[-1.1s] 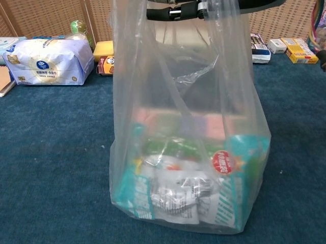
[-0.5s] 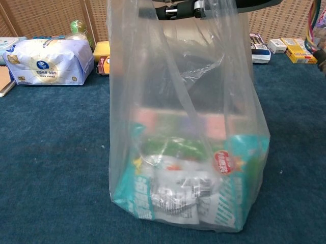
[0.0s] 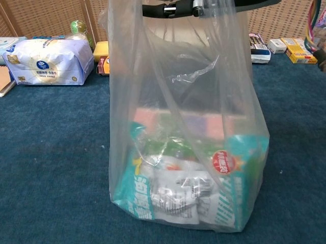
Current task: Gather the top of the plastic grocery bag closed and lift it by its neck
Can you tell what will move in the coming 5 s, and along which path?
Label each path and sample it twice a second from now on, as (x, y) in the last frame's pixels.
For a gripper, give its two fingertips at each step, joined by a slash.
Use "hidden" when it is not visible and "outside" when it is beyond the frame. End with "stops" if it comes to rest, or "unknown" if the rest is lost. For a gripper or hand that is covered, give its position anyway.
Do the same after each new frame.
translucent plastic grocery bag with groceries: (186, 126) (184, 125) (183, 125) (182, 124) (180, 122) (178, 120) (179, 119) (177, 117) (176, 115) (178, 112) (180, 106)
right gripper: (139, 10)/(142, 0) (142, 10)/(145, 0) (143, 11)/(146, 0) (126, 10)/(130, 0) (114, 2)/(119, 0) outside outside outside outside outside outside

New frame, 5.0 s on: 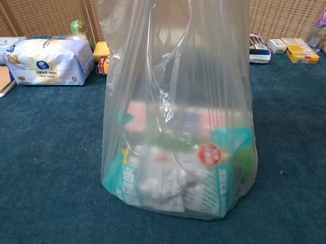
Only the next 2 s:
translucent plastic grocery bag with groceries: (180, 106) (190, 92) (199, 59) (206, 45) (212, 37)

